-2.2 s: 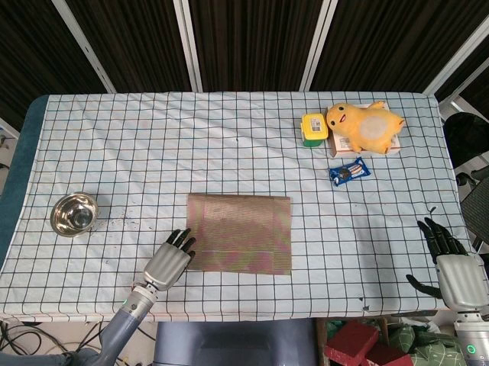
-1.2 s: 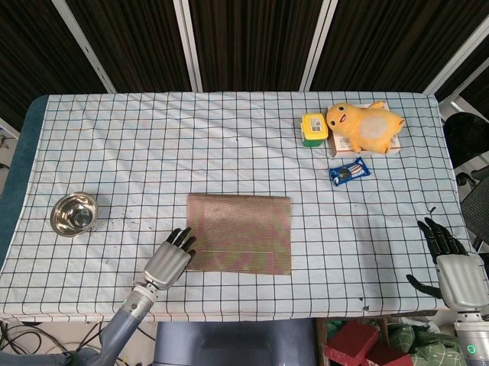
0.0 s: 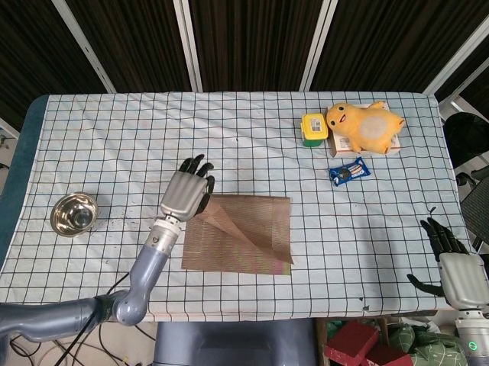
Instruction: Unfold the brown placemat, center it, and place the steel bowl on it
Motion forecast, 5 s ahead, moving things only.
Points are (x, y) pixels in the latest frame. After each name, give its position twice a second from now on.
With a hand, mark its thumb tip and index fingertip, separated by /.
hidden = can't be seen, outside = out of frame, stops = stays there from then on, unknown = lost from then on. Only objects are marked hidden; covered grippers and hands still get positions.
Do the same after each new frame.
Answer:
brown placemat: (238, 233) (236, 222) (238, 213) (239, 207) stops
left robot hand: (209, 196)/(212, 182) (211, 157)/(213, 145) (199, 146)/(201, 123) (193, 145)/(196, 109) (189, 164)/(200, 117) (154, 193)/(165, 143) (94, 222)/(87, 168) (70, 236)/(52, 182) (69, 233)/(49, 179) (68, 232)/(48, 177) (68, 231)/(46, 177)
right robot hand: (407, 275)/(421, 221) (410, 274)/(423, 220) (410, 275)/(424, 221) (410, 276)/(424, 221) (410, 276)/(424, 221) (410, 275)/(424, 220) (398, 273)/(404, 220) (362, 270)/(346, 228) (323, 274)/(297, 242) (302, 279)/(278, 248) (292, 278)/(270, 247)

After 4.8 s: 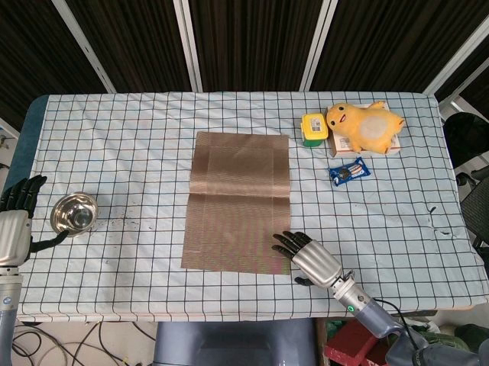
brown placemat: (238, 204) (238, 204) (237, 201) (236, 200) (235, 200) (234, 199) stops
right robot hand: (295, 279)/(272, 247) (289, 278)/(267, 247) (285, 275)/(266, 245) (283, 274)/(265, 244) (281, 274)/(264, 242) (279, 274)/(262, 241) (277, 272)/(261, 239) (272, 265)/(257, 233) (267, 262)/(257, 239) (268, 262)/(262, 249) (268, 262)/(265, 255)

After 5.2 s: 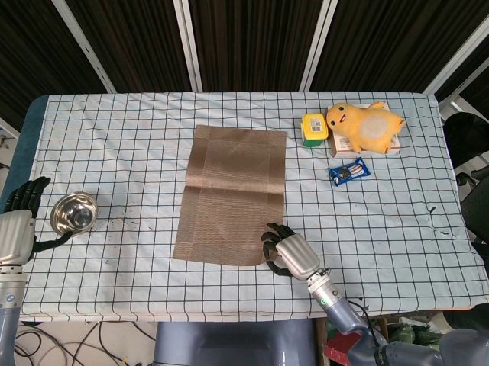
brown placemat: (233, 197) (242, 205) (260, 217) (279, 218) (296, 210) (311, 205) stops
left robot hand: (72, 233)/(50, 178) (74, 234)/(53, 179) (75, 235)/(55, 181) (76, 236)/(57, 181) (76, 236)/(56, 181) (76, 236)/(57, 181) (77, 236)/(59, 182) (79, 237)/(61, 183) (84, 235)/(68, 181) (106, 229)/(103, 176) (155, 221)/(172, 174)
right robot hand: (268, 262)/(267, 256) (284, 264)/(283, 259) (319, 264)/(318, 259) (349, 244)/(350, 238) (371, 212)/(371, 204) (382, 189)/(379, 176) (375, 179)/(370, 166) (382, 185)/(373, 151) (413, 211)/(421, 159) (435, 233)/(465, 178) (434, 234)/(467, 180)

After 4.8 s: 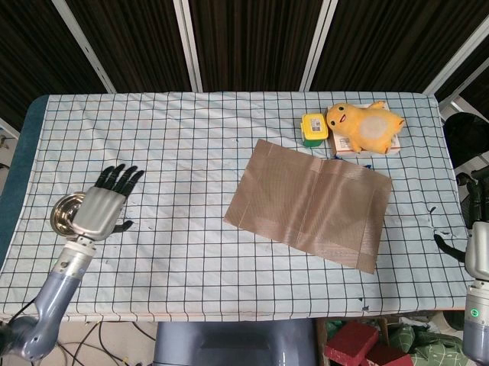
brown placemat: (309, 205) (309, 205) (309, 205) (309, 205) (309, 205) (309, 205) (309, 205) (309, 205) (303, 206) (286, 214) (275, 226)
left robot hand: (132, 222)/(144, 172) (190, 219)/(215, 178) (221, 215)/(239, 188) (230, 218)/(250, 189) (236, 219)/(256, 190) (241, 218)/(261, 190) (246, 217)/(267, 191) (248, 211)/(258, 199) (237, 207)/(245, 197) (220, 220)/(228, 212) (215, 251)/(223, 243)
right robot hand: (435, 235)/(468, 181) (433, 233)/(465, 178) (430, 233)/(463, 177) (429, 233)/(461, 176) (428, 233)/(461, 176) (428, 233)/(461, 176) (427, 233)/(459, 176) (427, 233)/(459, 176) (428, 233)/(460, 176) (429, 233)/(462, 176) (430, 233)/(464, 176)

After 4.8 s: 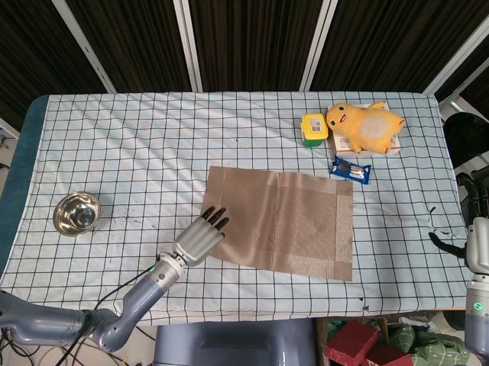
brown placemat: (277, 223) (271, 231) (267, 236) stops
steel bowl: (76, 214) (76, 214) (76, 214) (76, 214) (76, 214) (76, 214) (76, 214) (76, 214) (78, 213) (100, 204) (134, 190)
left robot hand: (216, 244)/(224, 236) (212, 262)/(221, 254) (208, 270)/(216, 261) (200, 285)/(228, 257) (167, 271)/(193, 235) (113, 254)/(126, 217) (62, 246)/(61, 212) (77, 241)/(71, 207) (88, 240)/(82, 206) (99, 225)/(97, 202) (120, 206)/(122, 193)

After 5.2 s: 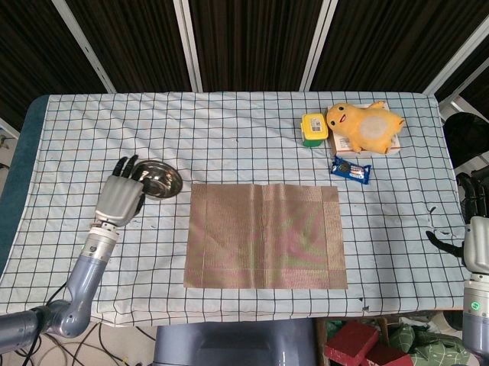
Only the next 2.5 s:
steel bowl: (157, 179) (228, 200) (261, 219) (258, 226) stops
left robot hand: (144, 196)/(146, 184) (212, 211)/(219, 200) (248, 226)/(255, 217) (244, 236)/(251, 228) (193, 238)/(212, 197) (96, 239)/(92, 185)

